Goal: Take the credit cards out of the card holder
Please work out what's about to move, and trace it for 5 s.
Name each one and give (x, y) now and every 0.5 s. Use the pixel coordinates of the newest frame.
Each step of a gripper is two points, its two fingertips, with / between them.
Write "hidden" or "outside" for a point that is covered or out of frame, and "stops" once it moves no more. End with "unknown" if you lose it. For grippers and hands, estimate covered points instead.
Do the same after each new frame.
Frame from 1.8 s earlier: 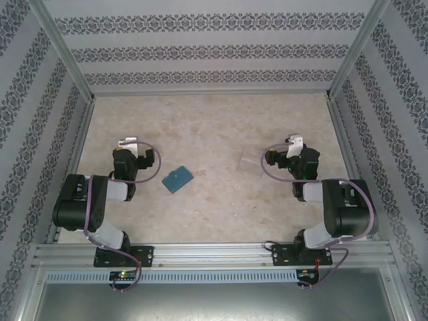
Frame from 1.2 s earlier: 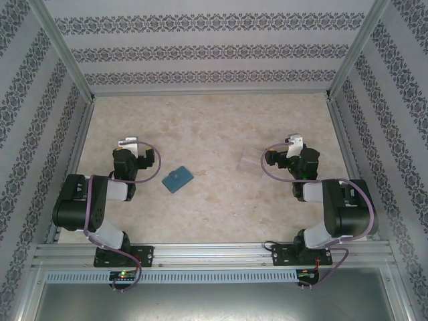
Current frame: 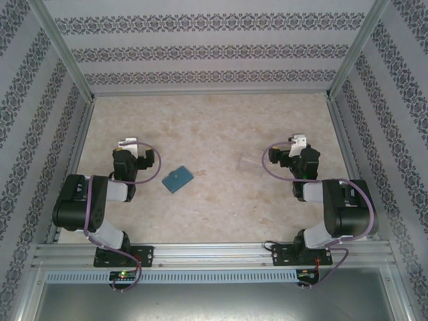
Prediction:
clear acrylic card stand: (252, 162) (252, 162) (252, 162) (252, 162) (252, 162) (252, 162) (235, 154) (215, 150) stops
robot's left gripper: (125, 148)/(148, 148) (130, 137)/(155, 138) (150, 142)/(174, 142) (159, 167)/(181, 167) (161, 172)/(183, 172) (164, 176)/(185, 177) (171, 184)/(191, 184) (168, 186)/(189, 187) (166, 185)/(187, 185) (167, 186)/(187, 186) (172, 181)/(189, 182)
robot's right gripper: (274, 145)/(296, 143) (277, 143)/(300, 143) (274, 145)/(293, 148) (268, 161)/(281, 166) (265, 155)/(273, 159) (265, 157)/(268, 158) (249, 149)/(250, 149) (229, 142)/(229, 142) (229, 145)/(230, 145) (228, 146)/(231, 146) (229, 142)/(236, 143)

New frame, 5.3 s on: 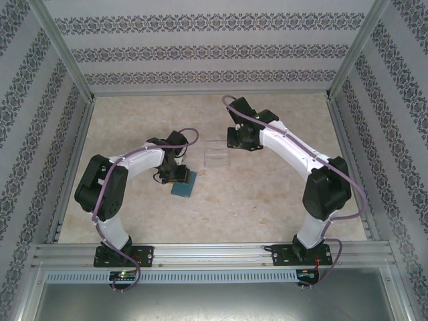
teal card holder: (184, 184) (190, 189) (194, 190) (195, 191) (193, 191) (194, 192) (197, 192) (200, 193) (203, 194) stops
robot's left gripper: (175, 182)/(185, 183) (181, 190)/(189, 189) (186, 192)/(194, 191) (187, 193)/(194, 191) (183, 191)/(191, 191) (175, 190)/(182, 190) (178, 190)/(182, 190) (184, 194)/(184, 193) (186, 196)/(186, 196) stops
robot's right gripper: (232, 144)/(239, 144) (214, 175)/(224, 176) (201, 189)/(209, 192) (200, 189)/(203, 190) (199, 189)/(200, 189) (201, 189)/(202, 189) (204, 190)/(207, 191) (208, 189)/(219, 191) (203, 184)/(219, 184) (196, 189)/(220, 187) (197, 192)/(219, 188)

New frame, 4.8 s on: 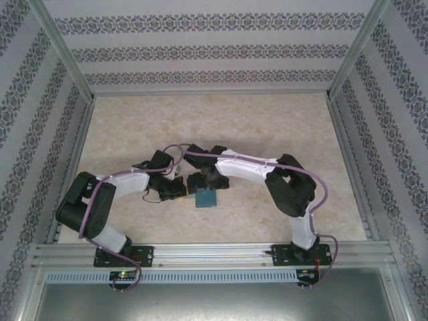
teal card holder: (205, 194) (206, 194) (207, 194) (208, 194) (211, 194) stops
robot's left gripper: (186, 196)/(186, 196) (186, 196)/(186, 196) (186, 196)/(186, 196) (186, 196)/(186, 196) (186, 196)/(186, 196) (186, 195)/(186, 195) (185, 196)/(186, 196) (180, 190)/(184, 189) (188, 184)/(191, 184) (194, 189)/(196, 189) (195, 192)/(198, 192)
robot's right gripper: (196, 191)/(218, 188) (199, 192)/(220, 189) (201, 190)/(222, 187) (211, 185)/(229, 183) (222, 185)/(239, 184) (233, 192)/(250, 191) (236, 195)/(253, 194) (236, 191)/(253, 190) (229, 180)/(246, 180) (211, 180)/(219, 181) (212, 193)/(219, 194)

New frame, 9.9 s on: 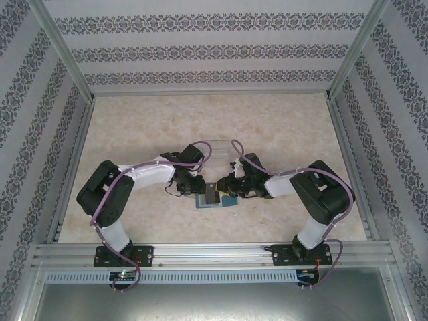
black credit card: (213, 193) (211, 193) (213, 193) (216, 193) (222, 193) (228, 188) (229, 173) (227, 158) (223, 152) (219, 152) (217, 155)
robot's left gripper: (197, 193)/(202, 193) (197, 193)/(202, 193) (197, 193)/(202, 193) (197, 193)/(202, 193) (197, 193)/(202, 193) (197, 193)/(202, 193) (196, 191)/(201, 191) (193, 187)/(199, 187) (187, 191)/(193, 191) stops
robot's right gripper: (215, 189)/(217, 190) (216, 189)/(216, 190) (218, 189)/(218, 189) (221, 189)/(221, 189) (227, 188)/(227, 188) (232, 185)/(232, 185) (233, 167)/(233, 167) (229, 154)/(229, 154) (218, 147)/(218, 147) (215, 148)/(215, 148) (215, 153)/(215, 153)

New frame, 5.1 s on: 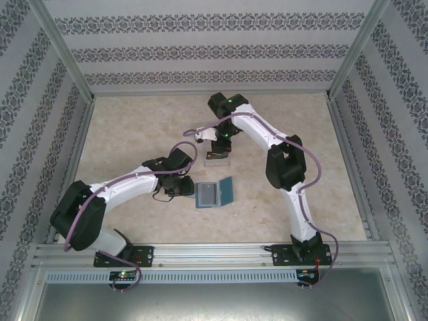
robot's left gripper: (185, 192)/(191, 191) (185, 192)/(191, 191) (185, 192)/(191, 191) (185, 192)/(191, 191) (185, 192)/(191, 191) (185, 192)/(191, 192) (188, 188)/(193, 187) (186, 183)/(192, 182) (169, 177)/(174, 176) stops
robot's right gripper: (215, 153)/(215, 153) (214, 152)/(214, 152) (213, 147)/(213, 147) (215, 154)/(215, 154) (214, 156)/(214, 153) (212, 149)/(213, 144) (215, 142)/(217, 136) (223, 145)/(227, 144) (209, 173)/(215, 173) (196, 188)/(203, 188) (195, 192)/(203, 193)

